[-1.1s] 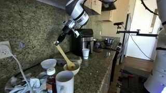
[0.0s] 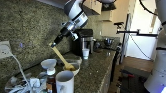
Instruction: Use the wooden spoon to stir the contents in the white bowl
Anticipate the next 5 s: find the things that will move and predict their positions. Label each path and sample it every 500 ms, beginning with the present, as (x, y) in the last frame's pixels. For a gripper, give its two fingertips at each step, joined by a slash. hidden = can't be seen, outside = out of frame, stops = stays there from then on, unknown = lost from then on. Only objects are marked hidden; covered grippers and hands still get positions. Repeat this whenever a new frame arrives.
wooden spoon: (64, 60) (65, 60) (65, 59) (65, 59) (65, 58) (65, 56) (69, 53) (72, 51) (77, 51) (82, 51) (88, 52)
gripper: (52, 47)/(52, 47) (54, 47)/(54, 47) (54, 47)/(54, 47) (54, 47)/(54, 47) (54, 45)/(53, 45) (53, 42)/(53, 42) (55, 37)/(55, 37) (62, 35)/(61, 35) (70, 34)/(70, 34) (78, 36)/(77, 36) (81, 39)/(80, 39)

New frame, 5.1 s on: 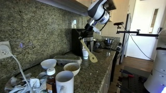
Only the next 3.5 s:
wooden spoon: (89, 52) (90, 56) (90, 59) (88, 59) (88, 61) stops
gripper: (81, 40)/(80, 40) (81, 44)/(81, 44) (80, 47)/(79, 47) (79, 47)/(78, 47) (79, 46)/(76, 46) (78, 43)/(74, 43) (79, 41)/(77, 39) (90, 38)/(90, 34)

